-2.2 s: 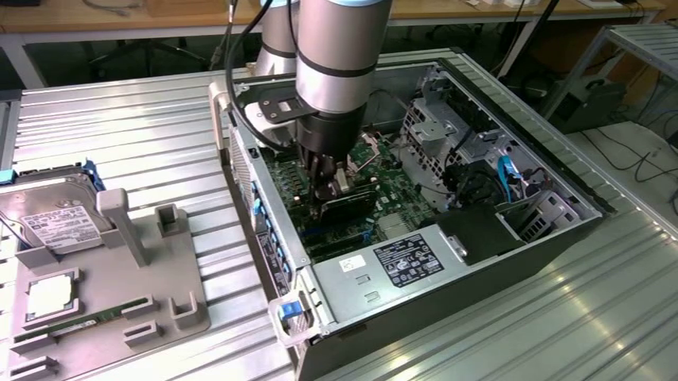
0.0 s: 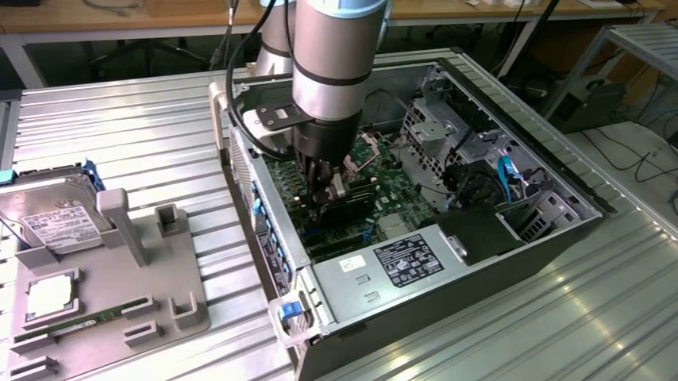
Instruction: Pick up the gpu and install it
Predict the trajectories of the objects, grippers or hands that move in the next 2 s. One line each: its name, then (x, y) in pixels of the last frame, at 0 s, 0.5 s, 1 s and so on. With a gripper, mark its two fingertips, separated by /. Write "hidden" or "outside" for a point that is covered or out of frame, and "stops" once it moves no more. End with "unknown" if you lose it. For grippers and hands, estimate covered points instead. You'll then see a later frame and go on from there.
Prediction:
gripper: (315, 207)/(315, 207) (316, 198)/(317, 198) (318, 184)/(319, 184) stops

